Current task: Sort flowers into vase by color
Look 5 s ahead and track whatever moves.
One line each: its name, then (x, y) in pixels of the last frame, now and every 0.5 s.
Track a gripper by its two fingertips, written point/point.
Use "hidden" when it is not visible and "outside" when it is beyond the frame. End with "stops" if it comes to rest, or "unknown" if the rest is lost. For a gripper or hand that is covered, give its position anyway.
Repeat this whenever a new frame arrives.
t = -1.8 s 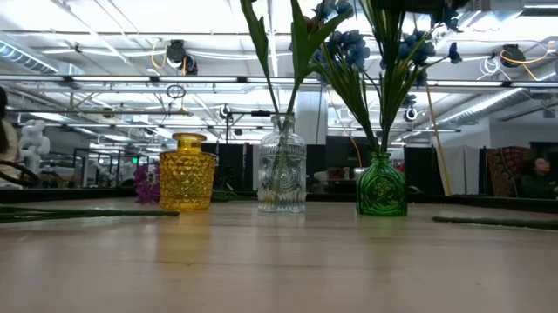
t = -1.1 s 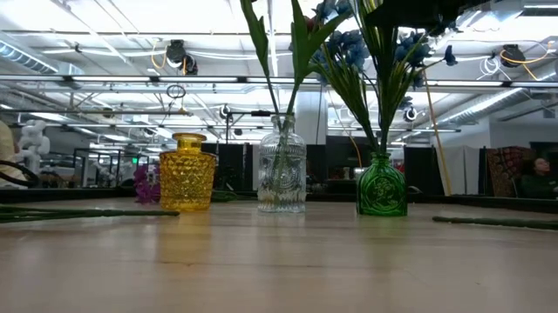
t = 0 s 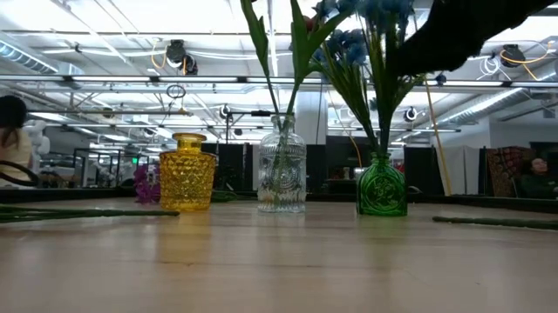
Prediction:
green glass vase: (382, 186) (388, 186) (393, 186) (400, 186) (426, 187) (435, 187) stops
bunch of blue flowers: (375, 72) (386, 71) (397, 70) (409, 70) (430, 70) (438, 70) stops
robot's right gripper: (388, 64)/(390, 74) (420, 34)/(414, 56) (439, 7)/(421, 36) outside/(440, 5) outside/(445, 10) outside/(446, 13) outside outside (488, 7)/(483, 12) (487, 33)/(479, 37) (475, 34)/(472, 37)

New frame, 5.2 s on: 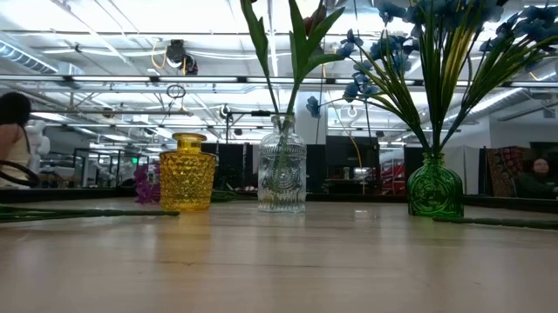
bunch of blue flowers: (439, 70) (439, 70) (437, 69) (428, 68) (420, 68) (425, 68) (433, 68) (435, 69) stops
robot's right gripper: (466, 38)/(463, 40) (466, 40)/(465, 40) (461, 38)/(459, 40) (441, 37)/(440, 37) (404, 23)/(404, 23) (436, 24)/(436, 24) (423, 54)/(423, 54) (433, 30)/(429, 39) (468, 2)/(457, 23) outside/(507, 9) outside

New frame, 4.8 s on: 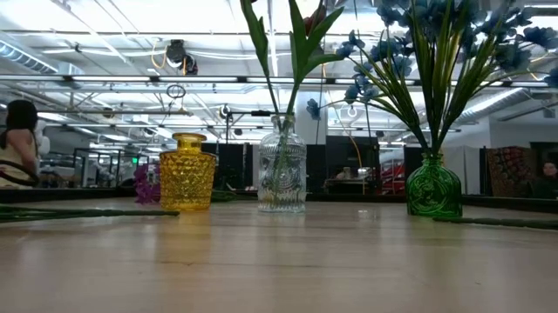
green glass vase: (433, 187) (433, 187) (433, 187) (432, 187) (427, 187) (408, 187) (400, 187) (396, 187) (387, 186) (378, 186) (373, 186)
bunch of blue flowers: (438, 70) (438, 70) (438, 70) (433, 71) (426, 72) (409, 73) (399, 74) (391, 76) (382, 74) (374, 72) (370, 71)
robot's right gripper: outside outside (523, 108)/(523, 108) (473, 171)/(473, 171) (458, 178)/(458, 178) (430, 177)/(430, 177) (442, 189)/(442, 189) (424, 168)/(424, 168) (407, 166)/(407, 166) (391, 163)/(391, 163) (379, 161)/(379, 161)

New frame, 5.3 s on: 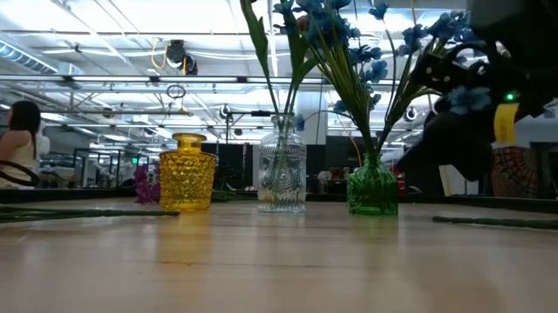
green glass vase: (372, 186) (371, 186) (362, 186) stops
bunch of blue flowers: (371, 71) (365, 74) (358, 74) (366, 72) stops
robot's left gripper: outside outside outside outside outside outside outside outside outside (16, 133)/outside (24, 191)/outside
robot's right gripper: (396, 165)/(396, 165) (393, 169)/(393, 169) (379, 169)/(379, 169) (408, 152)/(408, 152) (445, 133)/(445, 133) (497, 103)/(497, 103) outside outside outside outside outside

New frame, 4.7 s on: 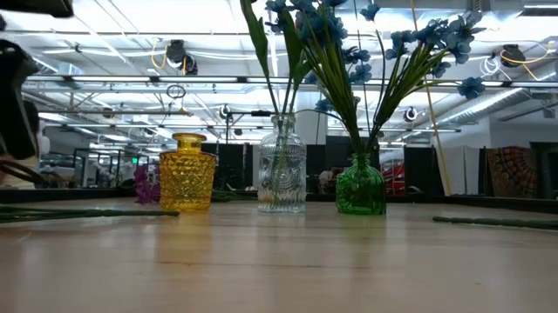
long green flower stem: (70, 214) (71, 203) (73, 193) (74, 184) hidden (157, 5) hidden hidden hidden hidden hidden
robot's left gripper: (24, 158)/outside (18, 211)/outside outside outside outside outside outside outside outside outside outside

